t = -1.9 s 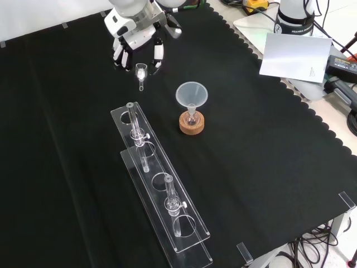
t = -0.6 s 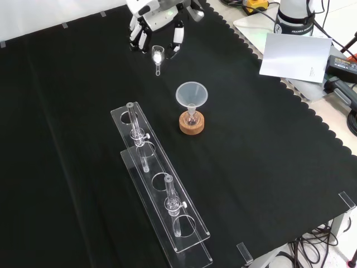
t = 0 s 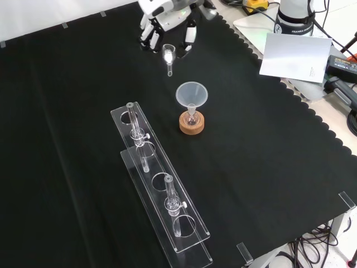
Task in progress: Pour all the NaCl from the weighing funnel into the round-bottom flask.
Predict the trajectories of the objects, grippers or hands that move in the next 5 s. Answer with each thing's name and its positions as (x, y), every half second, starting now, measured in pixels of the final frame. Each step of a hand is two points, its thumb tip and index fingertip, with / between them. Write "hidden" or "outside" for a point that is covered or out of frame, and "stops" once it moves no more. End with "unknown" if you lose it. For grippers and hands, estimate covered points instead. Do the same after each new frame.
glass weighing funnel: (169, 58) (177, 59) (184, 60) (187, 62) (189, 63) (190, 64) (189, 65) stops
five-fingered robot hand: (179, 56)/(157, 51) (187, 57)/(165, 53) (194, 58)/(173, 55) (197, 60)/(176, 58) (199, 60)/(178, 60) (199, 61)/(178, 61) (198, 62)/(177, 62) stops

